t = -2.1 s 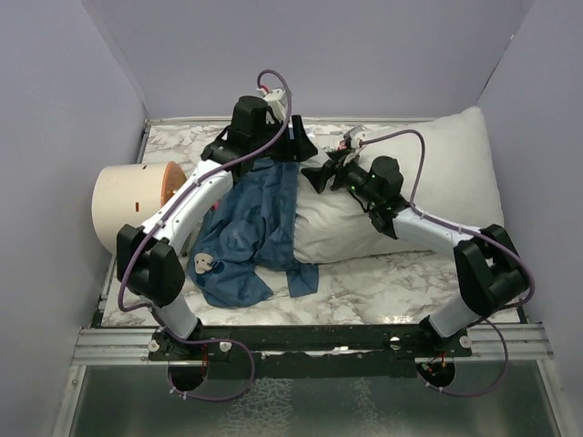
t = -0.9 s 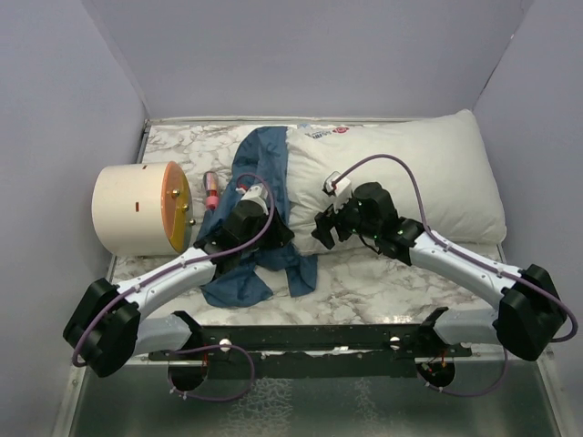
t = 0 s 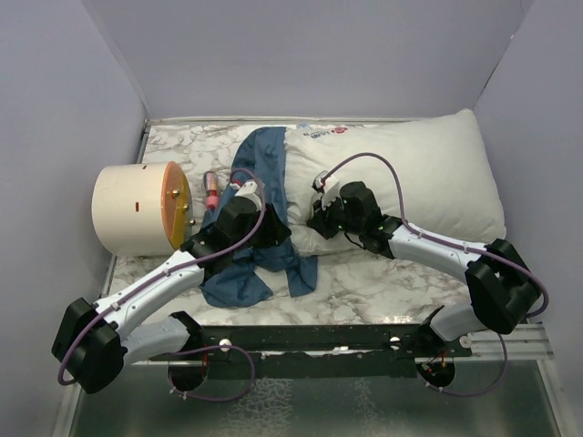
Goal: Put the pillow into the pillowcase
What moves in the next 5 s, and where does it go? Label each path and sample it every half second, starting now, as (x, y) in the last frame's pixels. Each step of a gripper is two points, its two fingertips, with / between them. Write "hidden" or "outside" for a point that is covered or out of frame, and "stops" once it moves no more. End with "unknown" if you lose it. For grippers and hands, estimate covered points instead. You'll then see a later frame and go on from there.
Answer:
white pillow: (390, 185) (390, 185) (390, 182) (390, 181) (388, 180) (385, 176) (380, 180) (377, 183) (377, 182) (377, 185) (387, 202)
blue pillowcase: (255, 224) (254, 224) (254, 223) (253, 223) (252, 222) (249, 219) (249, 220) (247, 221) (246, 222) (246, 223) (246, 245)
robot's left gripper: (279, 232)/(290, 231) (289, 239)/(290, 239) (311, 233)/(311, 233) (299, 241)/(299, 241) (293, 229)/(293, 229) (298, 219)/(298, 219) (304, 213)/(305, 213) (280, 224)/(294, 227) (254, 190)/(272, 193) (243, 199)/(262, 202) (251, 175)/(268, 174)
robot's right gripper: (308, 222)/(309, 221) (308, 222)/(308, 221) (292, 207)/(293, 206) (307, 213)/(316, 201) (318, 232)/(335, 214) (311, 210)/(312, 209) (298, 207)/(299, 206) (301, 230)/(313, 204) (296, 114)/(319, 98) (303, 146)/(307, 144) (305, 165)/(306, 164)

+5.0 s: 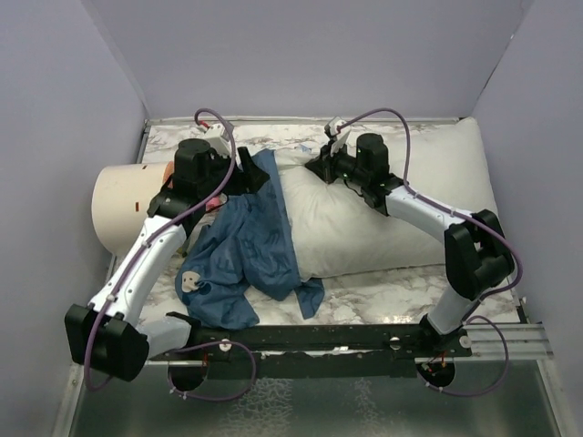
white pillow: (387, 202) (388, 202) (388, 202) (395, 196) (403, 191) (408, 202) (412, 212) (417, 221) (420, 225) (415, 218) (406, 206)
blue pillowcase: (246, 246) (246, 247) (246, 248) (254, 228) (262, 210) (263, 224) (264, 238) (266, 248) (267, 253) (264, 249) (257, 240)
robot's left gripper: (251, 175)/(268, 175) (263, 173)/(282, 172) (277, 163)/(277, 163) (314, 144)/(314, 144) (346, 95)/(346, 95) (331, 173)/(331, 173) (296, 178)/(314, 187) (273, 164)/(297, 170) (303, 183)/(323, 192) (320, 183)/(321, 184) (316, 113)/(317, 113)
robot's right gripper: (305, 165)/(307, 164) (304, 164)/(305, 163) (304, 164)/(305, 163) (300, 157)/(301, 157) (337, 118)/(338, 118) (323, 181)/(324, 180) (322, 193)/(323, 191) (330, 210)/(331, 209) (332, 213)/(333, 211) (326, 195)/(327, 194) (311, 138)/(312, 137)

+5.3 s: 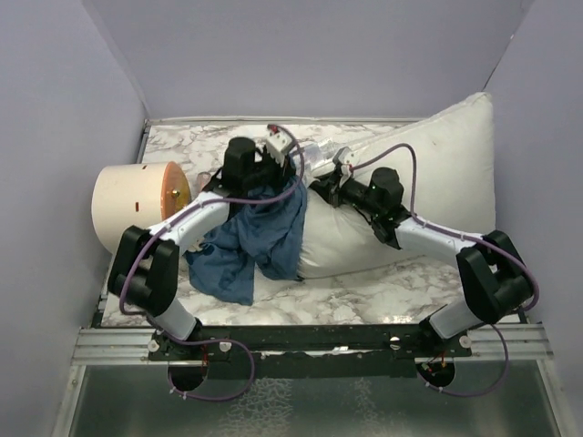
white pillow: (399, 198) (396, 198) (392, 195) (393, 191) (394, 184) (397, 184) (400, 193) (402, 201) (403, 204) (403, 205) (404, 199)
blue pillowcase: (252, 233) (252, 249) (248, 242) (247, 237) (246, 229) (246, 216) (246, 212) (246, 215) (246, 215) (247, 214) (248, 206)
robot's left gripper: (301, 170)/(301, 171) (298, 174)/(299, 174) (297, 150)/(297, 150) (303, 135)/(303, 135) (305, 135)/(305, 135) (309, 108)/(309, 108) (263, 132)/(291, 150) (261, 132)/(284, 137) (282, 148)/(303, 152) (305, 145)/(305, 146) (313, 123)/(313, 123)
robot's right gripper: (309, 182)/(311, 179) (307, 185)/(324, 156) (330, 115)/(353, 91) (324, 154)/(340, 134) (329, 152)/(330, 151) (340, 126)/(341, 125) (336, 172)/(337, 170) (338, 185)/(339, 183) (339, 190)/(339, 188) (338, 189)/(339, 188) (341, 174)/(342, 173)

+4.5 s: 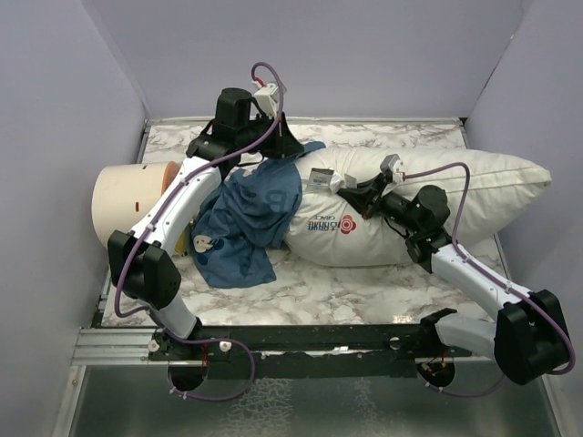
white pillow: (403, 205) (403, 200) (398, 186) (394, 184) (387, 173) (384, 162) (379, 146) (375, 136) stops
blue pillowcase: (247, 215) (248, 206) (249, 206) (251, 206) (251, 198) (253, 185) (253, 176) stops
robot's left gripper: (303, 148)/(303, 148) (310, 125)/(310, 125) (327, 134)/(327, 134) (337, 124)/(337, 124) (322, 113)/(324, 112) (278, 70)/(298, 69) (260, 176)/(277, 181) (269, 209)/(287, 208) (285, 199)/(299, 196) (292, 199)/(292, 199) (302, 205)/(302, 205)
robot's right gripper: (338, 189)/(339, 188) (340, 180)/(341, 179) (328, 144)/(329, 143) (321, 148)/(322, 147) (314, 132)/(324, 128) (336, 122)/(361, 108) (330, 197)/(344, 177) (329, 220)/(344, 213) (325, 197)/(339, 197) (328, 182)/(336, 194) (326, 167)/(332, 177)

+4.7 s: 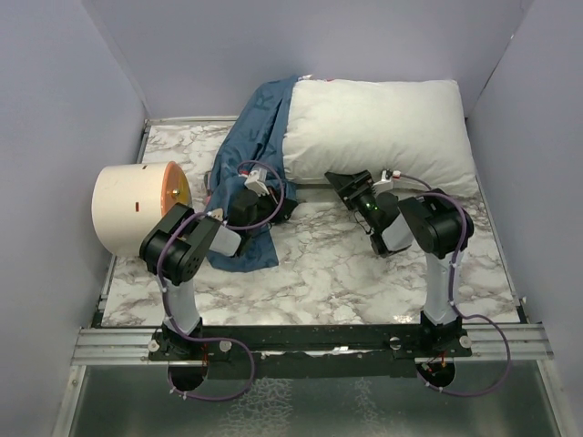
white pillow: (375, 135) (372, 137) (361, 141) (340, 155) (339, 159) stops
blue pillowcase: (251, 170) (249, 177) (243, 191) (233, 219) (233, 229) stops
robot's left gripper: (297, 202)/(297, 202) (305, 208)/(305, 208) (320, 202)/(320, 202) (309, 223)/(318, 226) (268, 201)/(283, 204) (252, 212)/(263, 212) (253, 205)/(269, 206) (250, 198)/(264, 197) (260, 198)/(260, 198) (290, 186)/(290, 186) (267, 181)/(279, 183)
robot's right gripper: (328, 173)/(335, 185) (328, 171)/(329, 173) (313, 173)/(314, 173) (309, 215)/(310, 215) (312, 220)/(317, 219) (313, 207)/(322, 203) (305, 209)/(314, 200) (291, 189)/(301, 180) (286, 182)/(290, 179) (281, 192)/(283, 191) (294, 211)/(298, 204)

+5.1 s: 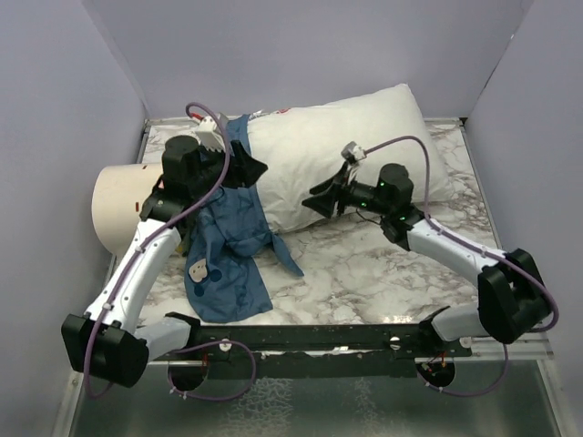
white pillow: (341, 159) (341, 159) (346, 160) (377, 170) (374, 170) (374, 170) (368, 172) (362, 174) (356, 177) (353, 177) (352, 178)
blue pillowcase: (230, 229) (231, 229) (232, 236) (264, 255) (267, 246) (267, 246) (269, 251) (271, 256) (273, 261) (271, 262) (266, 263)
robot's left gripper: (251, 163)/(266, 165) (231, 155)/(249, 153) (267, 167)/(273, 166) (314, 202)/(322, 203) (255, 154)/(274, 157) (283, 122)/(299, 123) (307, 140)/(315, 140) (308, 151)/(308, 151) (294, 156)/(299, 157) (248, 129)/(262, 129) (264, 197)/(267, 196)
robot's right gripper: (304, 200)/(310, 190) (397, 138)/(413, 143) (405, 170)/(416, 177) (368, 180)/(376, 175) (360, 195)/(369, 188) (380, 196)/(395, 202) (383, 199)/(391, 218) (383, 198)/(384, 201) (377, 197)/(379, 199) (376, 196)/(377, 196) (374, 202)/(375, 203)

